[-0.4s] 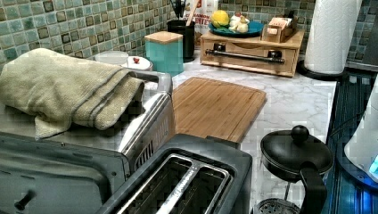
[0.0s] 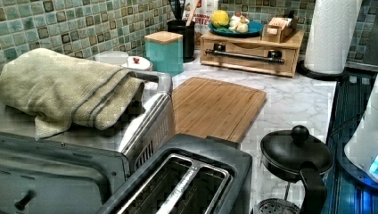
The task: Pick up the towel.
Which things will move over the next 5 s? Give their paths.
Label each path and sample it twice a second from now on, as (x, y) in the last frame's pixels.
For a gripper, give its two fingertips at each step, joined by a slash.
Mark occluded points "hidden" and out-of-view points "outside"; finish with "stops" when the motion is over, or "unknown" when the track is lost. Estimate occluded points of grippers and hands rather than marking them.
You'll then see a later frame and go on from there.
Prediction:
green striped towel: (70, 90) (70, 90) (70, 90) (70, 90) (70, 90) (70, 90) (69, 90) (50, 94) (35, 90) (61, 72) (108, 52)
black robot gripper: outside outside outside (90, 19)/(122, 31) (72, 13)/(112, 33) (67, 53)/(108, 59) (51, 68)/(97, 62) (33, 83)/(75, 70) (21, 87)/(52, 71) (51, 68)/(70, 57) (102, 45)/(116, 39)

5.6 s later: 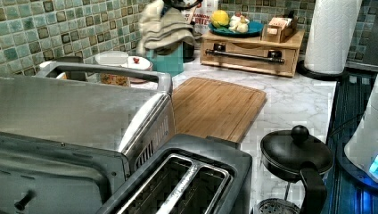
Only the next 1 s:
green striped towel: (165, 28) (185, 39) (176, 33)
black robot gripper: (162, 18)/(171, 17) (179, 30)/(187, 27) (169, 22)/(178, 21)

